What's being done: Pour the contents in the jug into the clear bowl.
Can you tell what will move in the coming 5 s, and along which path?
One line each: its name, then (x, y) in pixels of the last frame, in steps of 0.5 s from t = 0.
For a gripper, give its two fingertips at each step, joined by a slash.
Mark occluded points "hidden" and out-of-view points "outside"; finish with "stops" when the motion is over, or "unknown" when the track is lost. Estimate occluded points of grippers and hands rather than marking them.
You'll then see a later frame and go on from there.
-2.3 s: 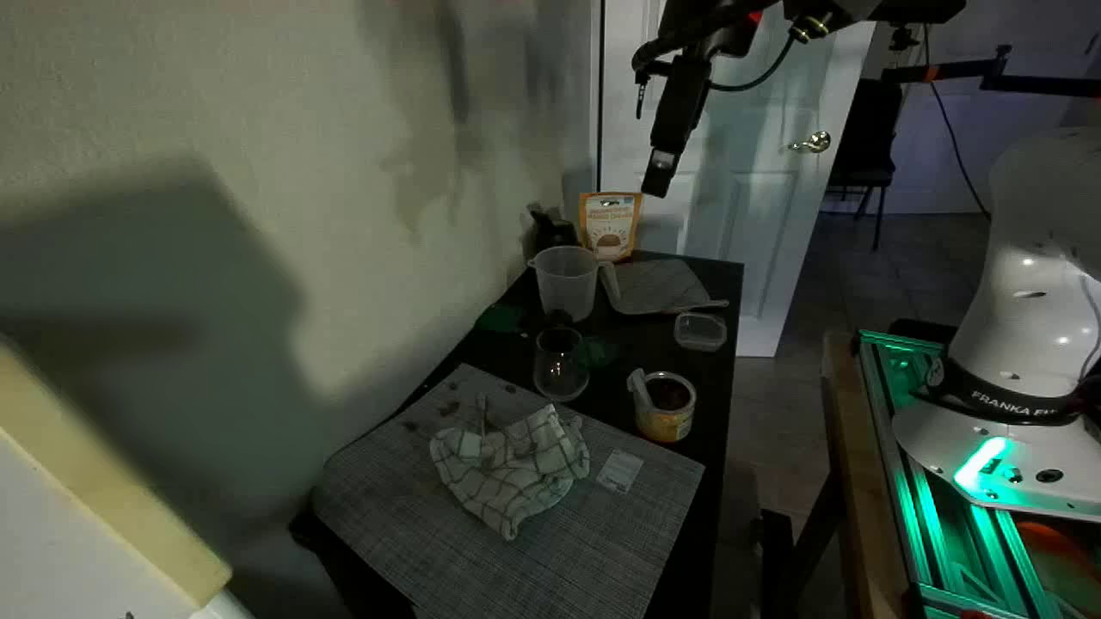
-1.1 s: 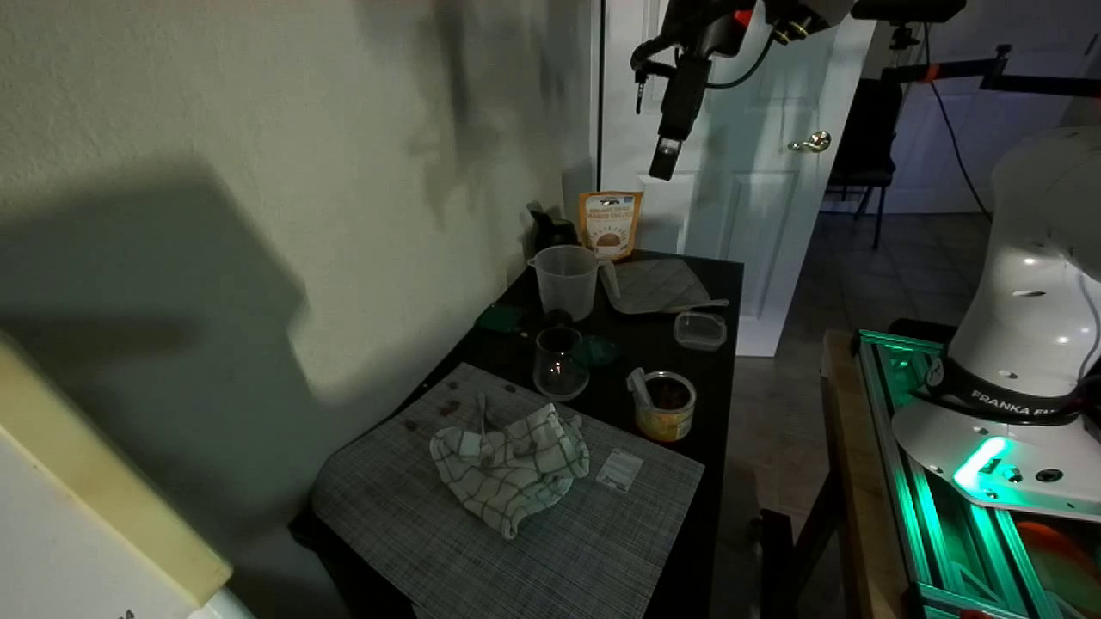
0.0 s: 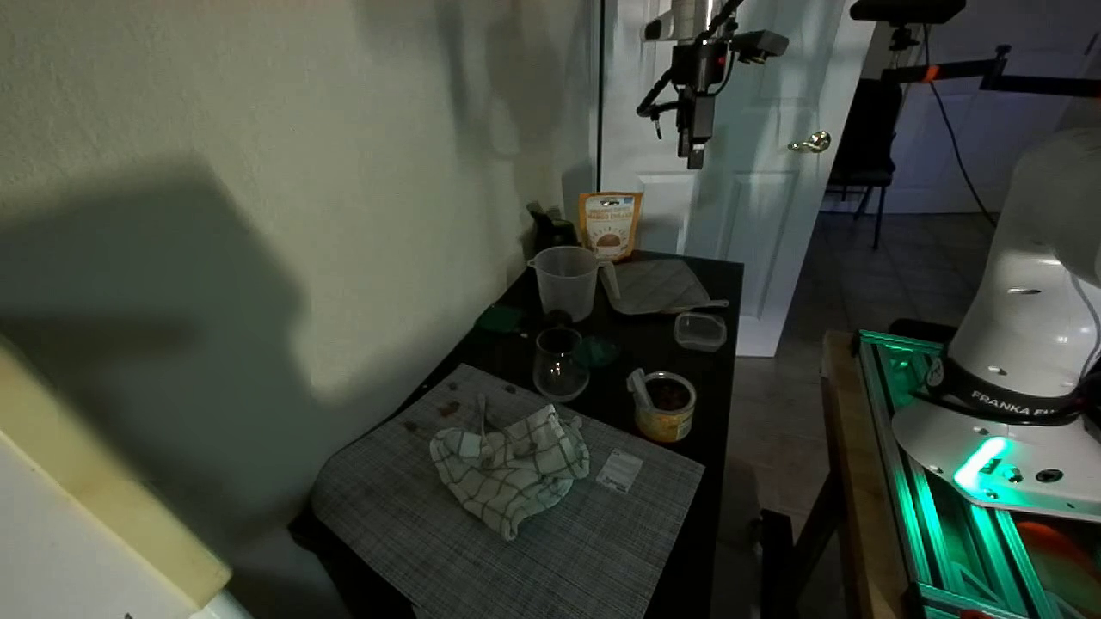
translucent plastic jug: (568, 282) (568, 282) (568, 282) (568, 282) (571, 280) (593, 269) (614, 257) (647, 246) (689, 242) (709, 244) (703, 243)
small brown food pieces: (566, 309) (566, 309) (566, 309) (566, 309) (570, 308) (597, 296) (625, 285) (660, 271) (699, 263) (715, 266) (708, 265)
gripper: (685, 157)/(695, 168) (672, 166)/(679, 182) (637, 208)/(639, 230) (609, 240)/(614, 261) (596, 254)/(606, 273) (601, 262)/(605, 270) (605, 248)/(607, 250) (660, 213)/(660, 213) (690, 214)/(690, 214) (716, 216)/(716, 216) (721, 214)/(721, 214)

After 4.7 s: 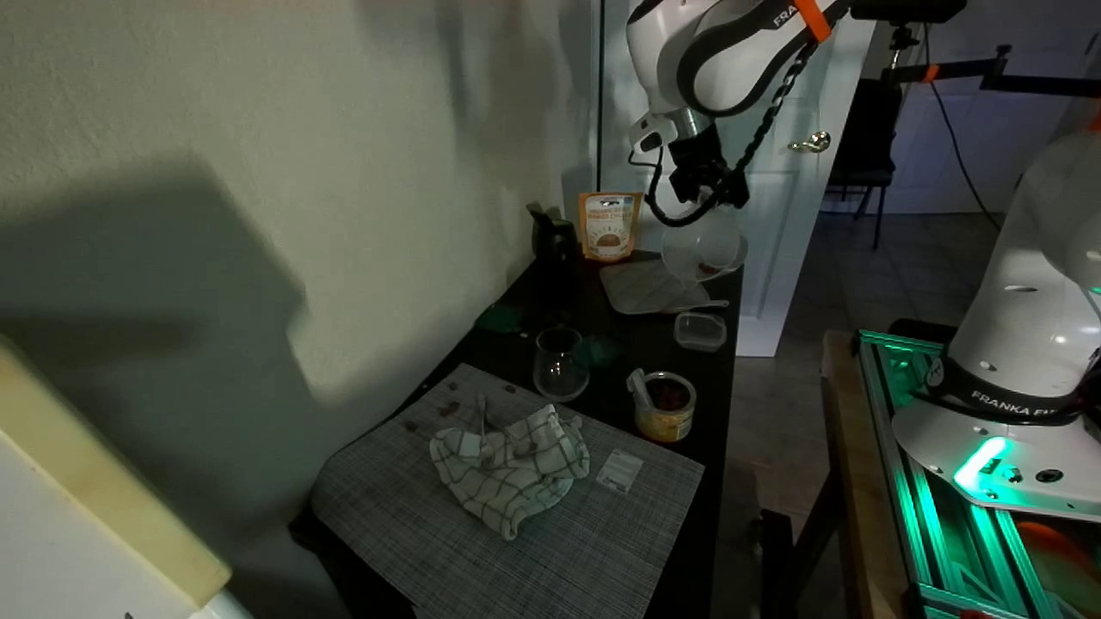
translucent plastic jug: (704, 242) (698, 245) (640, 256) (607, 263) (574, 270) (549, 276) (561, 279) (573, 282) stops
small brown food pieces: (707, 268) (705, 264) (650, 284) (618, 289) (585, 295) (560, 300) (567, 304) (574, 309) stops
gripper: (717, 214)/(717, 214) (710, 218)/(710, 218) (648, 235)/(648, 235) (568, 238)/(568, 238) (549, 257)/(549, 257) (575, 267)/(575, 267) (619, 275)/(626, 282) (636, 253)/(653, 268) (622, 245)/(639, 264) (617, 245)/(630, 266) (616, 249)/(625, 267)

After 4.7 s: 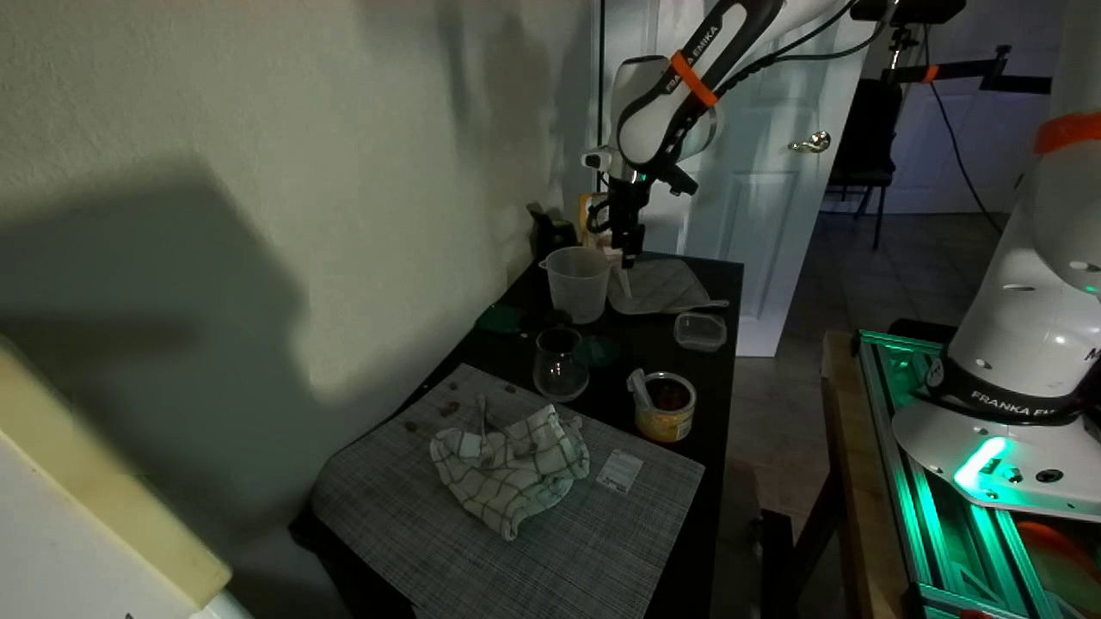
translucent plastic jug: (580, 284) (580, 284) (578, 284) (576, 282) (627, 253) (686, 223) (733, 244) (743, 218) (754, 193) hidden hidden
small brown food pieces: (578, 311) (578, 311) (578, 311) (576, 310) (629, 282) (693, 256) (740, 280) hidden hidden hidden hidden
gripper: (617, 248)/(627, 267) (616, 253)/(622, 267) (611, 253)/(617, 269) (611, 260)/(615, 269) (628, 241)/(636, 250) (709, 176)/(721, 182) (738, 197)/(755, 200) (742, 183)/(760, 186) (748, 152)/(767, 155) (732, 169)/(751, 172) (726, 178)/(746, 182)

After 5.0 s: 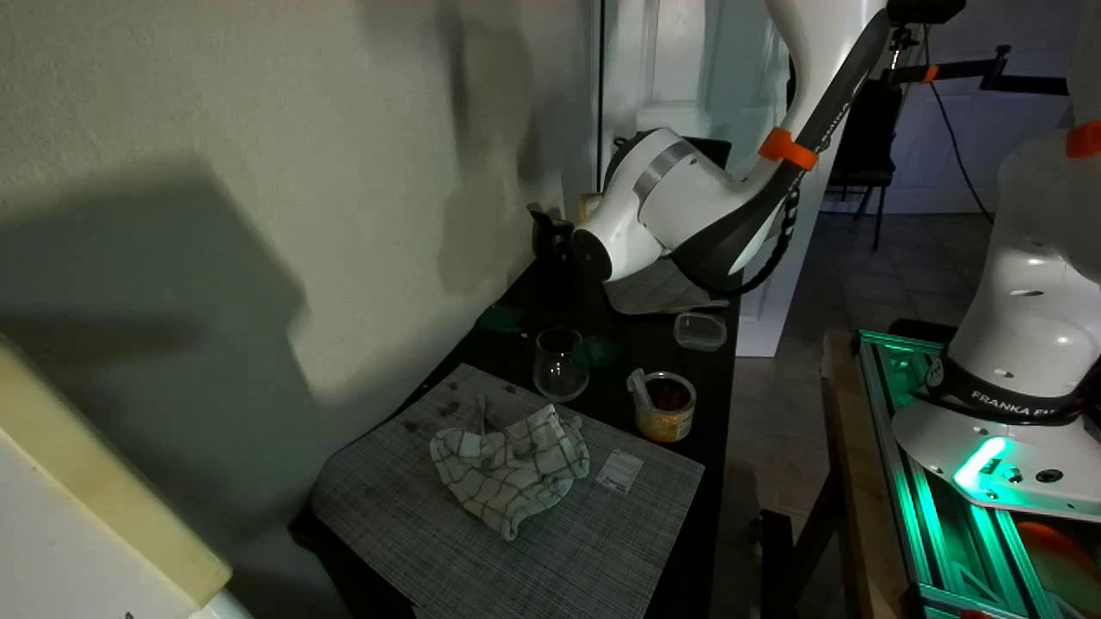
translucent plastic jug: hidden hidden hidden hidden hidden hidden hidden (807, 134) (774, 152) (725, 178) (664, 202)
gripper: (726, 178)/(746, 182) (711, 172)/(731, 176) (706, 163)/(727, 166) (706, 162)/(727, 164) (702, 162)/(723, 163) (700, 157)/(720, 159) (748, 113)/(767, 114) (798, 94)/(815, 94) (758, 87)/(775, 91) (741, 110)/(756, 116) (685, 167)/(694, 177)

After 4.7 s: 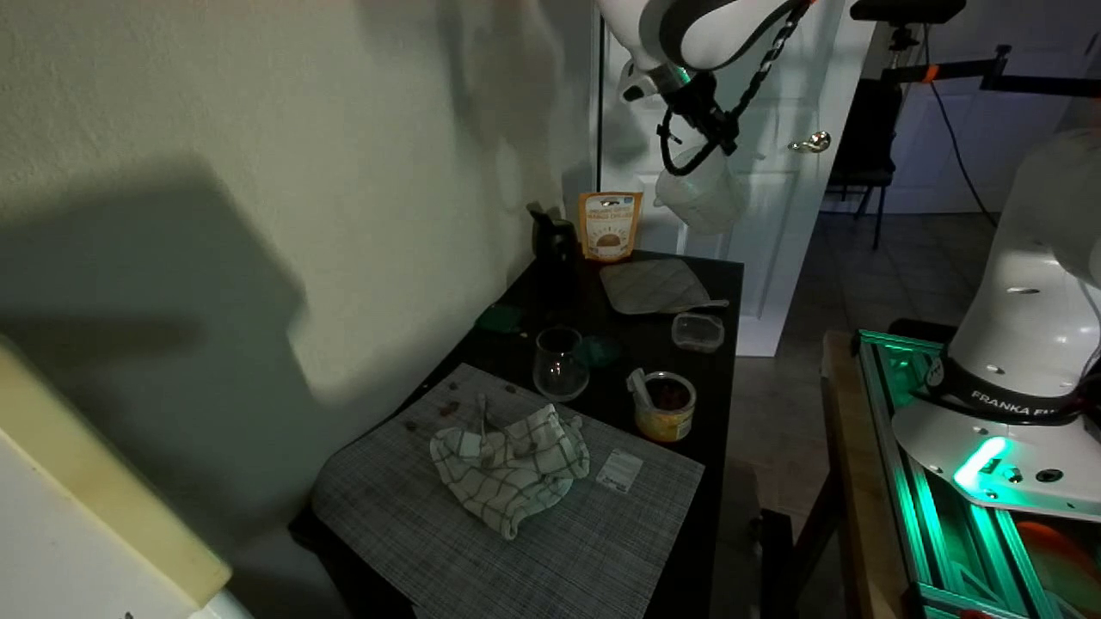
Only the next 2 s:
translucent plastic jug: (702, 191) (631, 212) (561, 234) (563, 255) (566, 277)
gripper: (717, 142)/(730, 149) (651, 179)/(658, 189) (597, 211)/(600, 221) (603, 242)/(605, 251) (597, 246)/(601, 259)

